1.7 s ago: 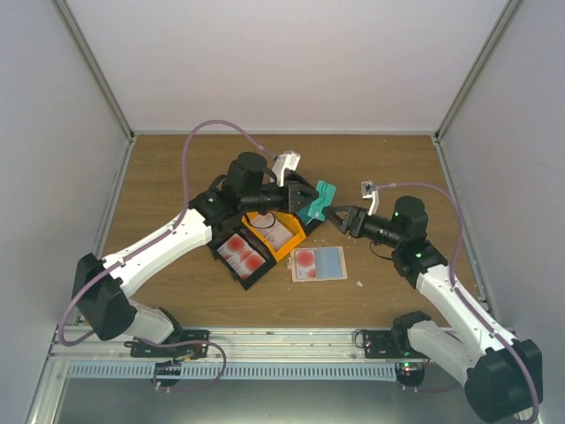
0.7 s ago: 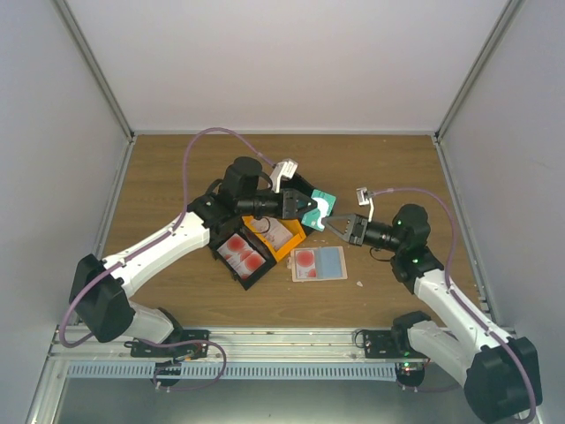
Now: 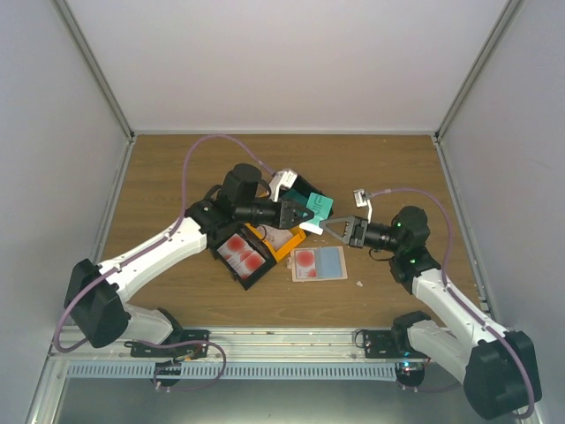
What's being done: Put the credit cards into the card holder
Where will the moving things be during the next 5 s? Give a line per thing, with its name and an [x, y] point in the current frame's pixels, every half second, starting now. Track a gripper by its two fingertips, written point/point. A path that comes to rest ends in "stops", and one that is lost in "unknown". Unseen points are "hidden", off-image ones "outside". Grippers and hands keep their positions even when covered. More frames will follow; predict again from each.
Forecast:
teal credit card: [316, 214] [316, 218] [316, 233] [317, 262] [312, 263] [311, 263] [314, 263] [316, 262] [317, 262] stops
robot's left gripper: [309, 214]/[313, 215] [309, 216]/[310, 217] [300, 228]/[300, 228] [314, 264]/[315, 264] [310, 267]/[311, 267] [307, 263]/[307, 263] [310, 263]/[311, 262] [312, 262]/[313, 262] [311, 263]/[313, 263] [312, 268]/[321, 266] [301, 267]/[320, 264]
robot's right gripper: [320, 224]/[320, 224] [320, 228]/[320, 228] [323, 232]/[329, 233] [340, 251]/[356, 254] [332, 267]/[351, 268] [334, 268]/[351, 269] [335, 268]/[349, 268] [334, 268]/[345, 269] [330, 270]/[341, 270] stops

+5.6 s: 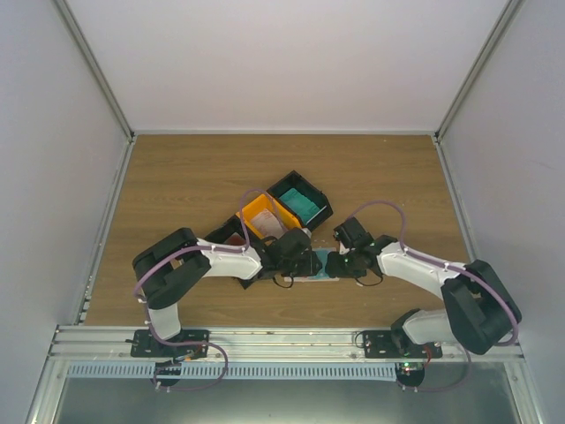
teal credit card: [323, 263] [327, 264] [326, 264] [326, 264] [326, 264] [326, 264] [325, 263] [324, 261] [322, 257] [315, 255] [305, 261]
robot's left gripper: [310, 267]/[322, 266] [314, 267]/[323, 267] [316, 264]/[320, 263] [316, 266]/[317, 266] [314, 266]/[315, 266] [314, 266]/[315, 266] [314, 266]/[315, 266] [302, 258]/[312, 258] [285, 226]/[301, 226] [276, 224]/[295, 224] [292, 213]/[313, 218]
robot's right gripper: [326, 270]/[339, 271] [329, 266]/[346, 267] [331, 263]/[349, 264] [330, 265]/[341, 266] [328, 270]/[337, 271] [326, 271]/[334, 272] [326, 271]/[331, 272] [327, 266]/[327, 266] [325, 263]/[334, 263] [300, 253]/[314, 253] [319, 242]/[333, 244]

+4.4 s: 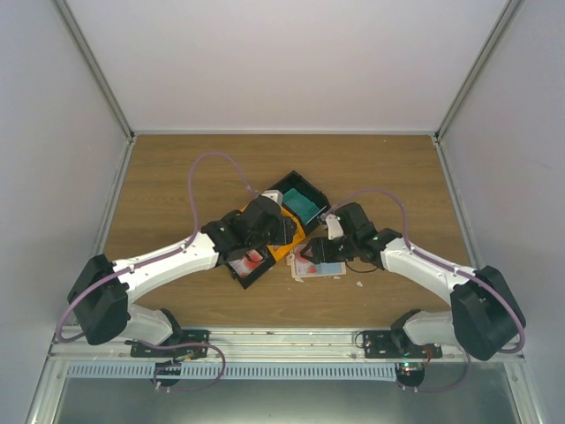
teal credit card: [317, 254] [305, 261] stops
robot's left gripper: [277, 225]/[295, 225] [286, 217]/[307, 221] [313, 207]/[335, 217] [313, 212]/[335, 223] [315, 216]/[334, 226] [318, 218]/[333, 225] [319, 219]/[328, 224] [319, 219]/[326, 223] [316, 216]/[329, 224] [314, 217]/[331, 228] [319, 221]/[331, 229]
robot's right gripper: [302, 254]/[317, 253] [314, 245]/[327, 246] [339, 237]/[357, 240] [341, 245]/[360, 249] [337, 250]/[356, 252] stops

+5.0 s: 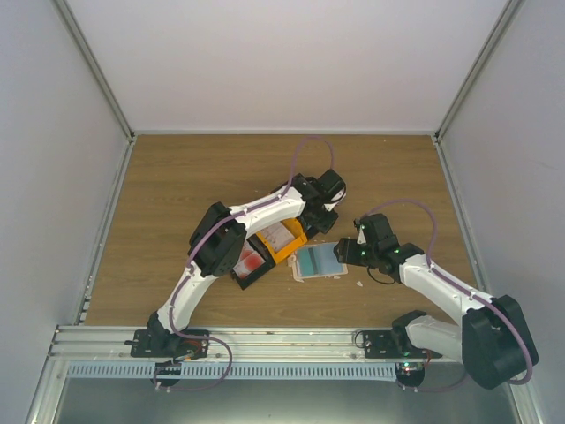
teal credit card: hidden hidden hidden hidden [306, 215] [312, 209] [320, 191] [318, 185] [321, 192] [335, 219] [343, 232]
robot's left gripper: [320, 221]/[331, 229] [321, 222]/[330, 228] [322, 221]/[330, 226] [323, 222]/[329, 225] [325, 220]/[329, 222] [322, 213]/[323, 214] [320, 188]/[321, 189] [319, 184]/[319, 185] [316, 187]/[321, 190] [287, 240]/[301, 242] [276, 269]/[292, 272]
robot's right gripper: [335, 250]/[354, 252] [335, 250]/[354, 252] [335, 250]/[354, 252] [335, 250]/[354, 253] [335, 250]/[354, 253] [335, 249]/[354, 252] [328, 210]/[346, 211] [323, 195]/[329, 191] [321, 199]/[322, 199] [336, 224]/[336, 224] [345, 238]/[345, 238]

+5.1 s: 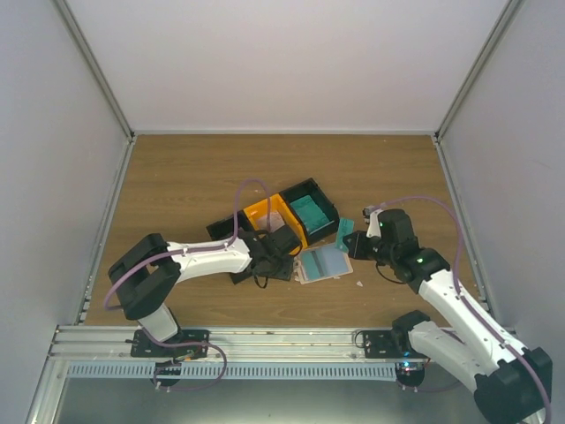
teal credit card: [311, 266] [311, 266] [309, 265] [306, 265] [303, 266] [299, 266] [297, 266] [296, 266] [296, 266] [298, 265] [301, 265]
teal credit card: [344, 234] [336, 245] [330, 253] [328, 258] [327, 263] [325, 268] [321, 268] [316, 266] [313, 268] stops
beige card holder with clear sleeves: [323, 262] [323, 262] [322, 263] [319, 264] [316, 266] [314, 268] [312, 269] [311, 269] [311, 269] [313, 267] [316, 265]
black and orange three-bin card tray: [274, 231] [273, 212] [275, 206] stops
robot's left gripper: [273, 268]/[289, 271] [267, 244]/[283, 244] [272, 249]/[288, 249] [266, 271]/[277, 270] [272, 277]/[284, 276] [275, 277]/[287, 276] [278, 276]/[288, 276] [279, 275]/[285, 275] [279, 275]/[286, 275] [282, 275]/[288, 275] [285, 276]/[291, 276]
robot's right gripper: [345, 239]/[345, 239] [334, 251]/[334, 251] [333, 258]/[333, 258] [325, 264]/[325, 264] [324, 269]/[325, 269] [320, 270]/[320, 270] [318, 273]/[318, 273] [317, 267]/[317, 267] [314, 271]/[314, 271] [311, 268]/[312, 269] [309, 263]/[318, 268]

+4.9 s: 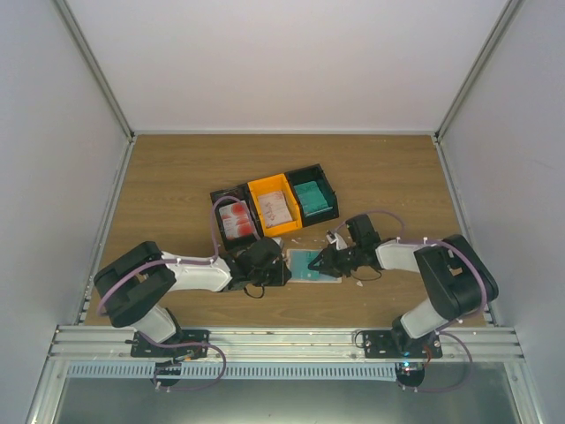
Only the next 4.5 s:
beige card holder with clear sleeves: [314, 266] [320, 264] [324, 261] [325, 258] [324, 258] [323, 258] [322, 258] [324, 257] [319, 258] [315, 256]
robot's left gripper: [285, 276]/[291, 275] [287, 275]/[294, 275] [290, 273]/[297, 273] [289, 272]/[296, 272] [293, 269]/[300, 269] [295, 268]/[302, 268] [287, 266]/[301, 267] [293, 255]/[305, 256] [289, 250]/[291, 250] [296, 242]/[297, 242]
robot's right gripper: [309, 267]/[314, 269] [309, 263]/[321, 266] [303, 262]/[319, 262] [314, 254]/[335, 253] [308, 257]/[325, 256] [301, 259]/[317, 257] [313, 242]/[331, 242] [323, 246]/[342, 248] [334, 250]/[353, 253] [337, 262]/[349, 264]

